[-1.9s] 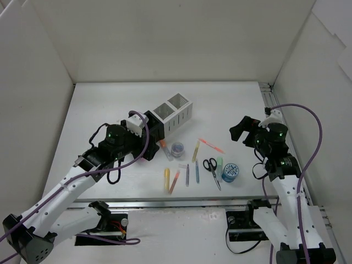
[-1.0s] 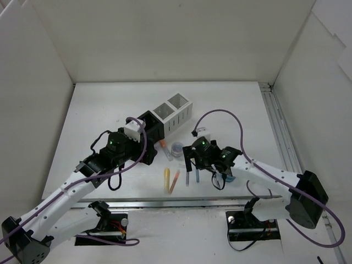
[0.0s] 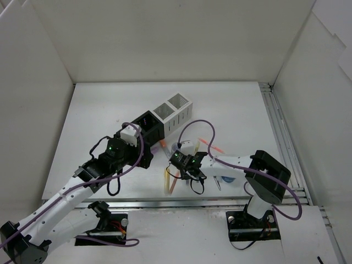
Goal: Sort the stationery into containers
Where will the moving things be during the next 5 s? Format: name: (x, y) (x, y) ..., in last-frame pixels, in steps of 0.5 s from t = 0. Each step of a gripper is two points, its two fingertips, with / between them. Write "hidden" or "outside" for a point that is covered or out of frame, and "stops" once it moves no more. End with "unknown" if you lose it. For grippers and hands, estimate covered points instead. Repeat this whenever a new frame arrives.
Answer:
purple pen: (188, 175) (192, 166) (210, 150) (214, 150) (216, 151) (216, 151) (216, 151) (216, 132) (200, 131) (194, 141) (190, 146)
robot's left gripper: (134, 149)/(153, 155) (143, 149)/(159, 159) (168, 157)/(179, 171) (177, 164)/(184, 175) (182, 165)/(186, 171) (182, 166)/(184, 170) (182, 168)/(183, 168) (181, 153)/(181, 153) (179, 150)/(179, 150) (178, 155)/(178, 155) (179, 156)/(179, 156)
robot's right gripper: (186, 175)/(189, 175) (189, 172)/(189, 172) (208, 151)/(209, 151) (215, 151)/(216, 151) (215, 152)/(216, 152) (215, 152)/(216, 152) (216, 152)/(217, 152) (217, 132)/(218, 132) (203, 125)/(203, 124) (195, 141)/(195, 140) (190, 146)/(190, 145)

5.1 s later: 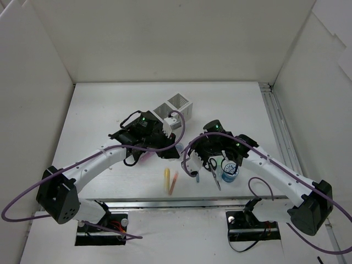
purple pen: (190, 147) (189, 148) hidden hidden hidden hidden hidden hidden (168, 99) (171, 93) (176, 95)
clear pen cap: hidden hidden hidden hidden hidden hidden hidden hidden (161, 93) (166, 85) (172, 88)
robot's left gripper: (179, 156)/(179, 156) (179, 156)/(179, 157) (179, 157)/(179, 157) (179, 157)/(179, 157) (182, 154)/(182, 155) (184, 153)/(184, 153) (174, 137)/(182, 148) (148, 124)/(164, 135) (106, 134)/(127, 133) (111, 141)/(131, 140) (112, 142)/(131, 141)
robot's right gripper: (190, 146)/(189, 146) (187, 149)/(186, 148) (184, 151)/(184, 151) (183, 153)/(183, 152) (185, 151)/(185, 151) (187, 151)/(186, 150) (180, 147)/(180, 146) (167, 139)/(167, 139) (167, 101)/(168, 100) (169, 92)/(170, 92) (175, 100)/(178, 97)

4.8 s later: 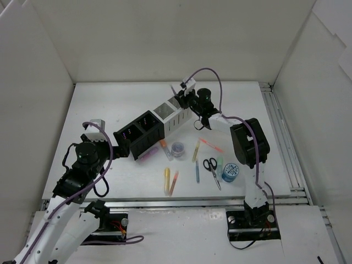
thin yellow pen: (196, 151) (196, 151) (196, 151) (196, 151) (195, 151) (192, 145) (188, 114) (177, 94) hidden (181, 104) (181, 104)
robot's left gripper: (110, 141)/(130, 140) (115, 142)/(134, 143) (126, 147)/(144, 149) (127, 148)/(145, 149) (124, 148)/(143, 149) (123, 151)/(142, 152) (124, 151)/(142, 152) (127, 146)/(146, 149) (129, 146)/(147, 149) (130, 145)/(148, 149) (134, 146)/(151, 150)
robot's right gripper: (175, 96)/(176, 95) (175, 96)/(184, 89) (189, 115)/(207, 113) (192, 142)/(207, 142) (194, 148)/(199, 148) (193, 147)/(193, 147) (188, 111)/(189, 111) (172, 86)/(173, 86) (173, 97)/(177, 96) (174, 106)/(192, 99) (185, 160)/(203, 157)

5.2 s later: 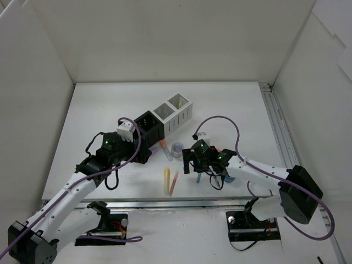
blue pen: (200, 172) (194, 170) (196, 163) (195, 111) (178, 91) hidden (184, 103) stops
short orange pen: (174, 183) (174, 183) (174, 183) (174, 183) (174, 183) (174, 183) (174, 183) (174, 183) (176, 179) (178, 169) hidden
robot's left gripper: (134, 148)/(151, 152) (134, 148)/(151, 152) (133, 150)/(151, 154) (136, 150)/(153, 156) (140, 147)/(156, 153) (145, 151)/(161, 158) (163, 160)/(177, 170) (173, 170)/(182, 178) (182, 176)/(182, 176) (187, 167)/(187, 168) (182, 99)/(182, 99)
robot's right gripper: (185, 169)/(203, 167) (189, 170)/(199, 169) (195, 158)/(196, 158) (193, 106)/(194, 106) (174, 84)/(174, 84) (172, 94)/(177, 90) (192, 96)/(210, 92) (222, 115)/(241, 119) (230, 123)/(249, 128) stops

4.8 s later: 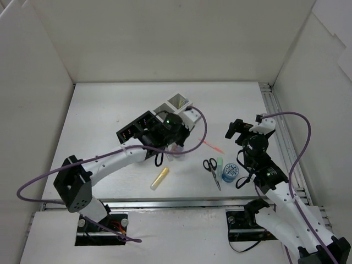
short orange pen: hidden hidden (178, 97) (178, 103) (179, 104) (179, 104) (179, 104) (179, 104) (179, 104) hidden hidden
long neon orange pen: (211, 146) (211, 146) (211, 146) (211, 146) (211, 146) (213, 144) (215, 143) (201, 102) (175, 92) (174, 101) (174, 104)
robot's left gripper: (188, 133)/(189, 134) (179, 70)/(180, 71) (181, 77)/(182, 77) (177, 90)/(183, 92) (169, 77)/(185, 85) (137, 122)/(156, 126) (123, 132)/(143, 132) (117, 143)/(137, 142) (117, 151)/(136, 150) (120, 155)/(140, 155) (140, 163)/(158, 167)
robot's right gripper: (231, 123)/(251, 128) (230, 122)/(249, 127) (234, 122)/(253, 128) (217, 129)/(235, 124) (206, 143)/(221, 135) (207, 145)/(215, 141) (211, 142)/(211, 142) (200, 99)/(201, 99) (170, 86)/(170, 86) (170, 99)/(174, 96) (173, 96)/(188, 86)

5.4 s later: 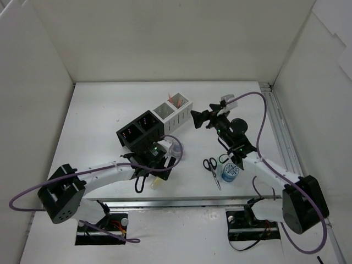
thick yellow highlighter: (160, 178) (160, 170) (160, 155) (159, 113) (161, 108) (164, 117) hidden (164, 117) stops
green highlighter: (219, 169) (219, 169) (219, 169) (219, 169) (219, 169) (219, 169) (219, 169) (219, 169) (219, 168) (212, 153) (184, 106)
robot's left gripper: (154, 167)/(168, 174) (165, 170)/(168, 171) (164, 143)/(166, 145) (158, 90)/(161, 91) (167, 91)/(170, 92) (159, 94)/(175, 99) (146, 106)/(166, 112) (127, 134)/(147, 135) (114, 139)/(135, 138) (112, 141)/(133, 140) (117, 144)/(137, 143)
robot's right gripper: (192, 111)/(209, 105) (210, 118)/(229, 115) (214, 124)/(234, 122) (215, 128)/(234, 127) (217, 136)/(236, 136) (215, 146)/(233, 148) (216, 156)/(227, 158) (218, 159)/(223, 160) (219, 162)/(222, 163) (210, 147)/(213, 147) (166, 90)/(169, 88)

